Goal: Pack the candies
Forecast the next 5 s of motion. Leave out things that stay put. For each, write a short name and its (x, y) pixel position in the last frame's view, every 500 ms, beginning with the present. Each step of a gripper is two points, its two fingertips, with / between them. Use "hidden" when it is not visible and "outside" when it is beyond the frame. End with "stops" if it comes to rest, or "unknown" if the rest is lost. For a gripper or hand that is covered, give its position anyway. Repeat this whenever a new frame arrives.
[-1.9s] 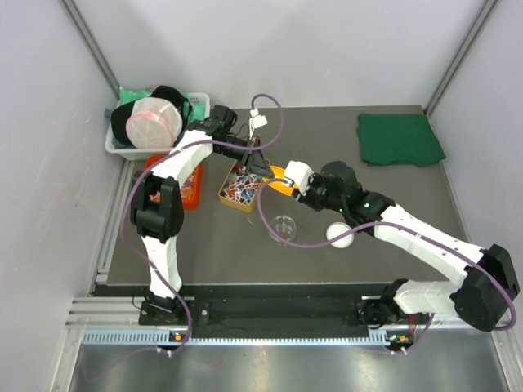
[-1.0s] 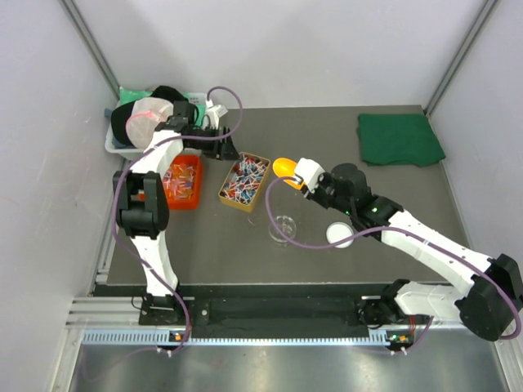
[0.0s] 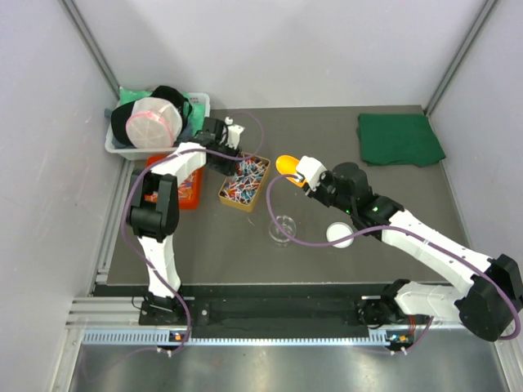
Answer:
yellow scoop: (303, 180) (303, 180) (303, 180) (303, 181) (302, 183) (300, 179) (301, 178) (301, 178) (300, 176) (297, 171) (293, 169)
gold tin of lollipops: (244, 182) (244, 182) (244, 182) (245, 182) (246, 183) (248, 184) (251, 184) (254, 185) (256, 183) stops
robot's left gripper: (226, 171)/(234, 174) (229, 171)/(234, 173) (231, 175)/(236, 177) (232, 176)/(234, 178) (235, 176)/(235, 176) (239, 175)/(239, 175) (245, 172)/(245, 172) (249, 174)/(249, 174) (252, 171)/(252, 171) (253, 167)/(253, 167) (254, 166)/(254, 166)
robot's right gripper: (312, 185)/(316, 180) (312, 185)/(316, 180) (312, 186)/(316, 180) (311, 186)/(315, 181) (311, 187)/(315, 182) (310, 183)/(312, 177) (311, 187)/(312, 181) (312, 188)/(312, 182) (308, 175)/(306, 169) (306, 168)/(303, 162) (302, 163)/(300, 158)

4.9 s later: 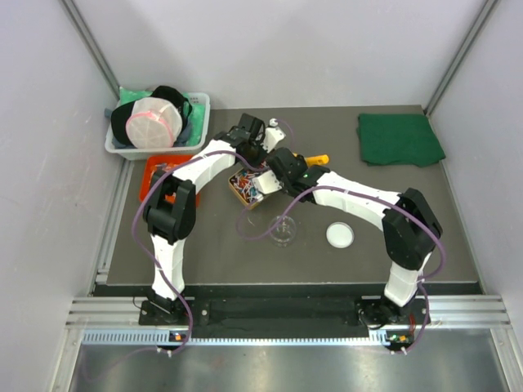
yellow scoop: (293, 168) (294, 170) (294, 171) (292, 172) (290, 174) (289, 177) (288, 180) (282, 184) (277, 187) (276, 190) (278, 193)
gold tin of lollipops: (255, 180) (256, 180) (256, 180) (257, 182) (256, 184) (257, 186) (257, 188) (257, 188) (257, 189) stops
robot's left gripper: (254, 166)/(254, 166) (254, 166)/(254, 166) (255, 168)/(255, 168) (254, 169)/(254, 169) (253, 170)/(253, 170) (254, 174)/(254, 174) (258, 174)/(258, 174) (254, 174)/(254, 174) (253, 175)/(253, 175) stops
robot's right gripper: (302, 164)/(300, 158) (303, 164)/(300, 159) (305, 167)/(302, 162) (300, 170)/(297, 164) (297, 173)/(294, 168) (296, 177)/(293, 172) (293, 183)/(290, 178) (285, 186)/(283, 181) (281, 191)/(278, 186) (280, 198)/(279, 192) (280, 200)/(280, 194)

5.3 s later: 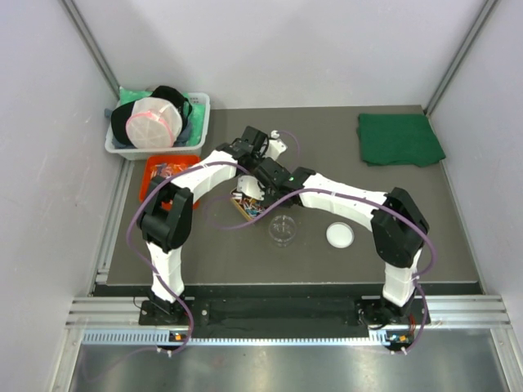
yellow scoop: (280, 194) (282, 195) (285, 197) (287, 200) (292, 200) (303, 204) (313, 211) (311, 220) (309, 221) (308, 220) (307, 217)
robot's right gripper: (284, 199)/(284, 193) (285, 199)/(286, 193) (289, 200)/(290, 194) (293, 206)/(294, 200) (297, 204)/(298, 199) (310, 207)/(311, 201) (327, 220)/(327, 214) (327, 222)/(327, 216) (328, 219)/(327, 213) (327, 215)/(326, 208) (325, 211)/(324, 204)

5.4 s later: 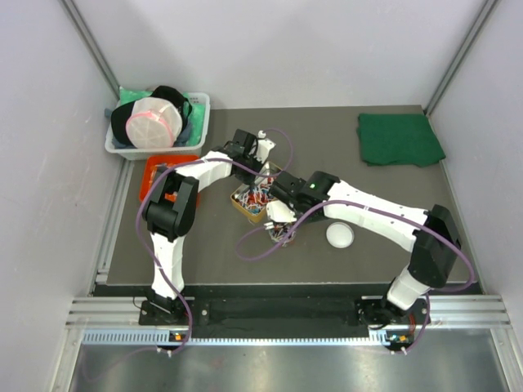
yellow scoop: (306, 214) (304, 193) (303, 183) (300, 182) (296, 185) (292, 187) (289, 188) (288, 189) (288, 189) (286, 191) (282, 193)
robot's right gripper: (324, 210)/(323, 204) (319, 189)/(318, 183) (314, 181)/(311, 175) (309, 176)/(307, 170) (303, 177)/(300, 172) (301, 185)/(297, 180) (297, 189)/(294, 184) (296, 190)/(293, 185) (294, 192)/(291, 187) (292, 194)/(290, 189) (289, 196)/(286, 191)

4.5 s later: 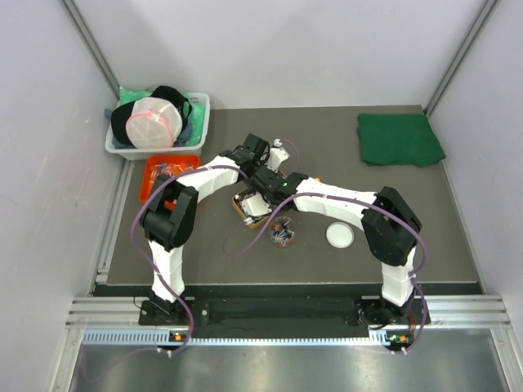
yellow scoop: (286, 191) (282, 193) (281, 194) (280, 196) (280, 197) (286, 198) (295, 200) (303, 202) (313, 211) (317, 225) (316, 223)
robot's right gripper: (292, 194)/(289, 189) (289, 196)/(286, 191) (290, 198)/(288, 192) (291, 199)/(289, 193) (289, 203)/(288, 197) (292, 205)/(293, 199) (299, 206)/(300, 200) (305, 205)/(306, 199) (322, 212)/(322, 206) (330, 222)/(329, 216) (328, 219)/(326, 212)

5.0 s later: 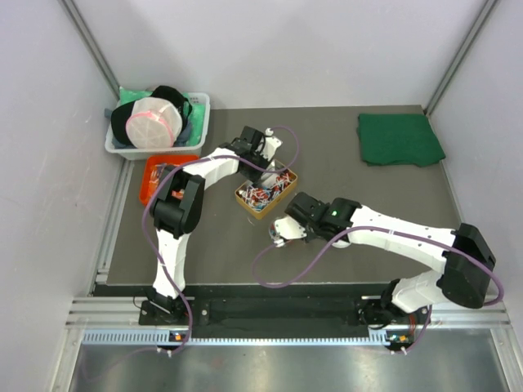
yellow scoop: (315, 223) (318, 217) (317, 212) (313, 193) (307, 189) (304, 185) (301, 182) (299, 180) (299, 183) stops
robot's left gripper: (255, 177)/(259, 180) (253, 174)/(264, 182) (250, 165)/(265, 176) (257, 160)/(266, 170) (273, 169)/(276, 177) (275, 173)/(277, 179) (276, 173)/(278, 178) (277, 175)/(277, 176) (277, 177)/(277, 178) stops
robot's right gripper: (327, 218)/(326, 212) (324, 214)/(322, 208) (322, 213)/(320, 207) (325, 196)/(326, 189) (320, 193)/(321, 187) (315, 188)/(316, 182) (310, 186)/(312, 180) (307, 186)/(308, 179) (309, 190)/(316, 170) (307, 195)/(312, 179) (301, 192)/(306, 178)

